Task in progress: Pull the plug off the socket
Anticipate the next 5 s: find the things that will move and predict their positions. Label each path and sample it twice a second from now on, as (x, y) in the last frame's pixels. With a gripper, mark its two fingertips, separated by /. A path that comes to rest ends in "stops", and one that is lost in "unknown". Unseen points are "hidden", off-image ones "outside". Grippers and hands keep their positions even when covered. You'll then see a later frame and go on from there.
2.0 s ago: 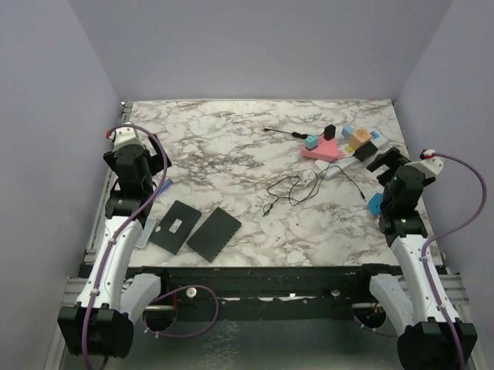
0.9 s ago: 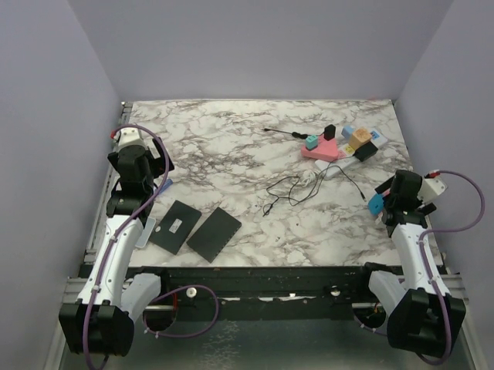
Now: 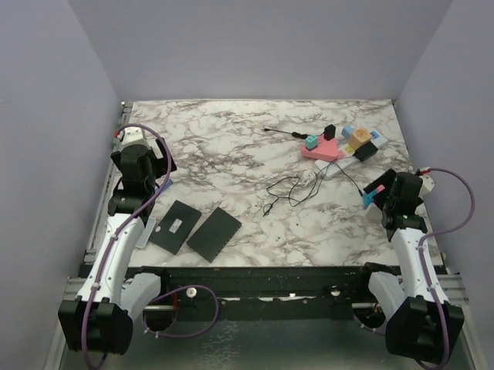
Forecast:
blue plug: (370, 199) (364, 192) hidden (381, 193) (381, 192) (371, 190) (364, 185) (328, 178) (281, 177) (268, 184) (264, 188)
pink cube socket: (381, 197) hidden hidden (379, 207) (379, 207) (376, 204) (373, 194) (342, 180) (294, 174) (280, 179) (273, 181)
robot's left gripper: (139, 163)/(167, 154) (141, 163)/(169, 155) (141, 163)/(169, 155) (143, 162)/(171, 155) (144, 162)/(172, 155) (144, 162)/(173, 155) (146, 163)/(174, 156) (178, 160)/(203, 159) (242, 157)/(258, 161) (248, 168)/(264, 182) (253, 179)/(268, 195)
robot's right gripper: (370, 185)/(387, 204) (334, 189)/(354, 202) (356, 175)/(379, 191) (385, 184)/(405, 205) (376, 193)/(394, 215) (377, 197)/(388, 211) (371, 191)/(384, 204) (336, 184)/(349, 188) (294, 182)/(305, 179) (280, 179)/(291, 175) (276, 189)/(285, 185)

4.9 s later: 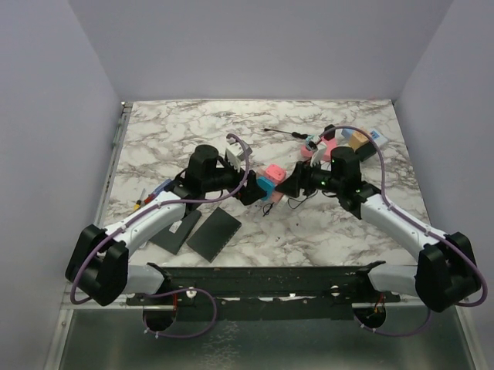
blue plug: (264, 187) (262, 189) (259, 192) (254, 192) stops
pink cube socket: (274, 181) (271, 182) (269, 183) (266, 181) stops
robot's left gripper: (252, 177)/(267, 193) (256, 184)/(269, 198) (256, 186)/(262, 192) (254, 188)/(259, 191) (248, 184)/(259, 192) (249, 185)/(260, 194) (249, 187)/(258, 194) (251, 191)/(256, 195) stops
robot's right gripper: (277, 187)/(286, 183) (273, 188)/(282, 184) (271, 189)/(281, 185) (265, 186)/(277, 184) (263, 187)/(276, 185) (263, 187)/(276, 185) (263, 187)/(276, 185) (265, 185)/(278, 183) stops

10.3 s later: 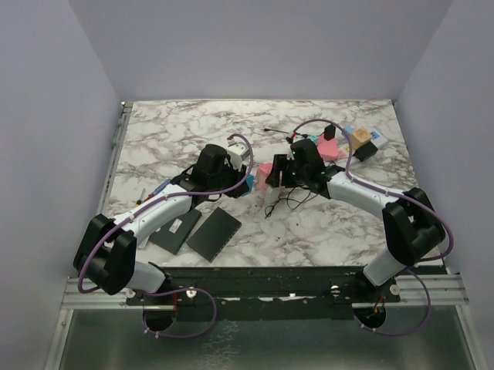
blue plug: (245, 185) (234, 177) (221, 169) (203, 158) (194, 158) (194, 159) (194, 160) (193, 160) (198, 162) (198, 162) hidden
pink cube socket: (266, 176) (271, 171) (278, 166) (295, 165) (299, 168) (298, 171) (297, 172) (293, 173) (273, 176) (267, 176) (270, 167)
robot's left gripper: (246, 187)/(249, 189) (246, 187)/(250, 189) (219, 170)/(223, 171) (201, 157)/(204, 156) (193, 158)/(196, 157) (184, 162)/(198, 156) (174, 163)/(194, 156) (161, 147)/(184, 141) (228, 145)/(248, 149) (243, 145)/(257, 147) (249, 153)/(261, 153)
robot's right gripper: (268, 181)/(282, 180) (269, 183)/(283, 182) (278, 169)/(293, 168) (297, 172)/(312, 171) (300, 177)/(315, 175) (299, 177)/(314, 177) (297, 178)/(312, 178) (293, 180)/(307, 177) (276, 184)/(288, 176) (268, 185)/(280, 177) (271, 175)/(285, 167)

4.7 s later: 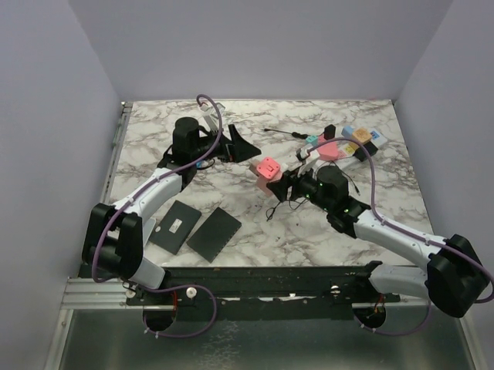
pink cube socket: (267, 174) (272, 163) (270, 161) (268, 161) (268, 161) (264, 169) (256, 181) (254, 179) (252, 178) stops
robot's left gripper: (247, 149)/(260, 150) (255, 159)/(268, 158) (257, 163)/(268, 159) (259, 164)/(267, 159) (259, 164)/(267, 158) (256, 172)/(265, 166) (249, 185)/(260, 177) (247, 184)/(258, 176) (244, 183)/(255, 174) (243, 181)/(254, 172) (243, 178)/(253, 169)
robot's right gripper: (269, 182)/(282, 174) (270, 171)/(284, 164) (267, 170)/(282, 163) (265, 170)/(280, 164) (264, 169)/(280, 163) (261, 175)/(279, 170) (259, 181)/(277, 178) (251, 195)/(268, 194) (249, 194)/(264, 193) (253, 197)/(264, 197) (262, 197)/(266, 197)

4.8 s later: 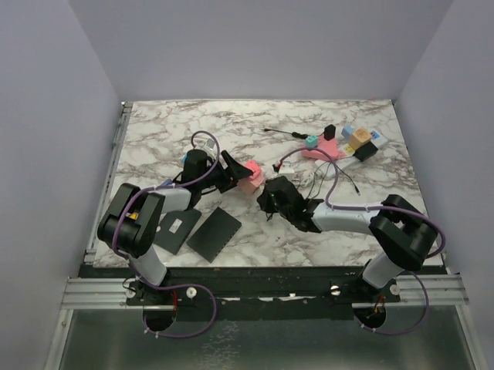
robot's right gripper: (260, 198)/(263, 198) (266, 198)/(269, 197) (262, 200)/(272, 196) (257, 201)/(274, 195) (256, 195)/(269, 190) (254, 197)/(261, 194) (254, 196)/(257, 195) (253, 195)/(256, 195) (255, 197)/(259, 196) stops

